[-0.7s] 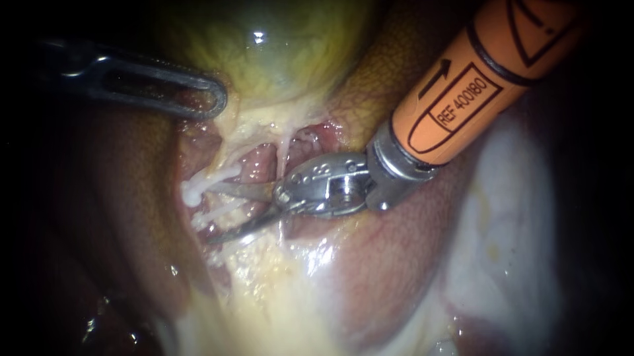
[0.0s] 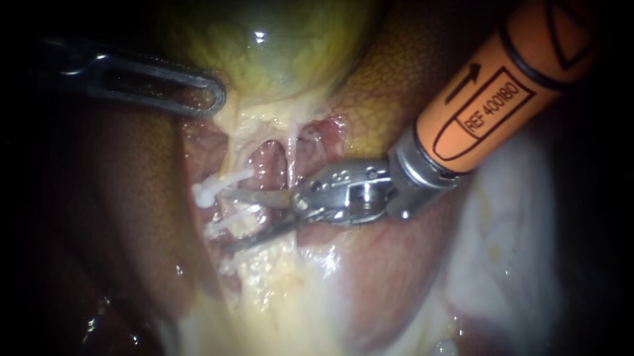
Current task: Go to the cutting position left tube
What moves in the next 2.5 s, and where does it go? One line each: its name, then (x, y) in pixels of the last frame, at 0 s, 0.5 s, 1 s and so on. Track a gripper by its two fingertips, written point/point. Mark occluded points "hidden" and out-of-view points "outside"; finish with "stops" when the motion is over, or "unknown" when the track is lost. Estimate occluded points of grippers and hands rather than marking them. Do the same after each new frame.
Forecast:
thick cream-colored tube: (243, 201) (255, 201) stops
white surgical clip: (222, 185) (236, 182) stops
white surgical clip: (234, 220) (249, 223) (258, 224) (258, 224) (258, 224) (253, 227)
white surgical clip: (250, 256) (261, 259) (268, 261) stops
right gripper: (219, 194)/(222, 251) (260, 189)/(266, 249) (283, 182)/(292, 242) (277, 176)/(288, 228) (267, 182)/(271, 225) (229, 199)/(238, 243)

